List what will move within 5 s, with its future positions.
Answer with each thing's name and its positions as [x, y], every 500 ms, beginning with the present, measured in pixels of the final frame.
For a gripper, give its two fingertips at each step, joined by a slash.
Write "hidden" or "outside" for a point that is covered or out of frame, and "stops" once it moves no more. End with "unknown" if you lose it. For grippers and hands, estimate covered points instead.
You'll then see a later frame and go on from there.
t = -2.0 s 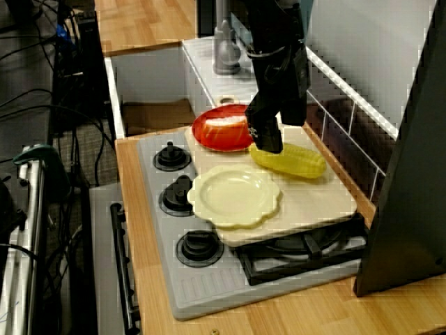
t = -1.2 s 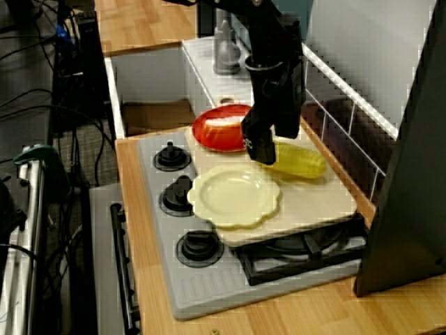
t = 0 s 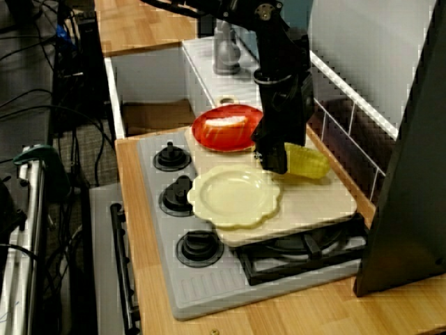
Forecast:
yellow corn cob: [291, 159] [286, 155] [271, 138] [242, 139] [226, 161] [228, 166] [229, 172] [230, 180] stops
black robot gripper: [277, 172]/[295, 149] [271, 167]/[290, 145] [256, 149]/[277, 128] [225, 152]/[250, 129] [206, 174]/[235, 151] [208, 180]/[236, 155] [210, 186]/[238, 161] [205, 190]/[239, 162] [199, 190]/[235, 162] [200, 158]/[233, 130] [194, 131]/[220, 105]

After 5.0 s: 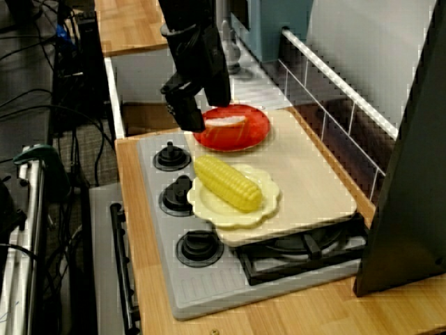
orange and white salmon sushi: [225, 131] [225, 131] [225, 131] [225, 131] [225, 131] [226, 132] [227, 131] [228, 131] [229, 131] [236, 129] [249, 122]
black robot gripper: [194, 131]/[220, 105] [201, 133]/[221, 107] [208, 136]/[223, 109] [213, 139]/[223, 112] [213, 142]/[222, 115] [213, 147]/[221, 120] [219, 144]/[226, 118] [225, 144]/[232, 116] [229, 148]/[235, 119] [234, 143]/[240, 119] [244, 136]/[252, 112]

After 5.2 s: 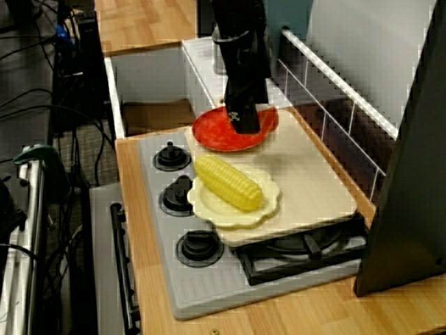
orange and white salmon sushi: [254, 119] [277, 133] [296, 149] [300, 162] [301, 169] stops
black robot gripper: [247, 133]/[257, 109] [269, 147]/[282, 122] [288, 166]/[302, 139] [285, 175]/[302, 145] [276, 172]/[297, 141] [260, 152]/[282, 124] [242, 147]/[268, 120] [224, 155]/[254, 127] [206, 163]/[239, 135] [210, 184]/[243, 153] [215, 200]/[245, 170]

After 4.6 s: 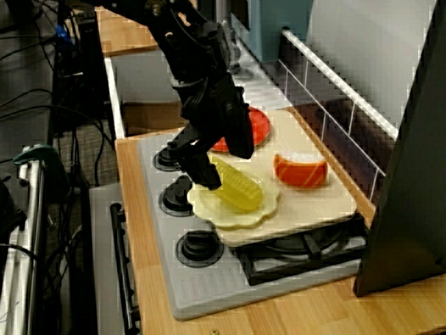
yellow corn cob: [229, 183] [228, 183] [231, 182] [226, 172] [220, 131] [212, 97] [210, 103] [213, 115] [217, 119] [223, 122] [226, 124]
black robot gripper: [211, 188]/[243, 157] [216, 203]/[246, 173] [222, 202]/[246, 177] [216, 192]/[240, 167] [210, 149]/[232, 124] [206, 113]/[222, 89] [208, 118]/[218, 95] [212, 130]/[220, 106] [217, 133]/[224, 109] [222, 135]/[230, 111] [226, 133]/[233, 110]

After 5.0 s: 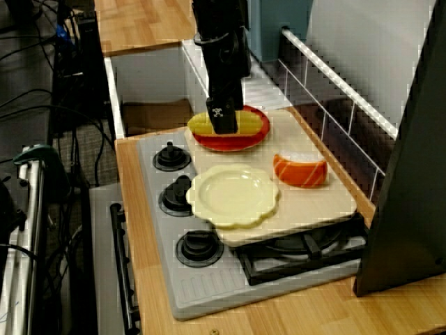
orange and white salmon sushi: [300, 170] [300, 170] [300, 170] [300, 170] [300, 170] [300, 170] [300, 170] [300, 170] [302, 170] [297, 172] [282, 142]
black robot gripper: [226, 133]/[233, 110] [230, 134]/[241, 110] [240, 143]/[254, 117] [260, 144]/[275, 116] [277, 146]/[292, 115] [281, 159]/[296, 127] [286, 172]/[300, 140] [286, 180]/[301, 148] [290, 181]/[302, 154] [285, 182]/[296, 157] [269, 152]/[282, 128]

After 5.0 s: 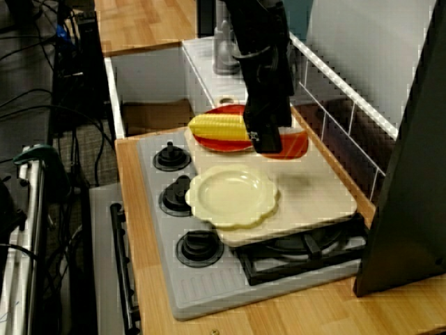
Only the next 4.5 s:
orange and white salmon sushi: [282, 142] [261, 135] [241, 151] [229, 166] [223, 179] [219, 190] stops
black robot gripper: [269, 152]/[282, 128] [246, 144]/[260, 120] [225, 161]/[242, 136] [216, 171]/[235, 144] [214, 177]/[235, 147] [213, 178]/[235, 147] [214, 167]/[235, 137] [216, 153]/[234, 125] [218, 138]/[233, 112] [220, 126]/[232, 101]

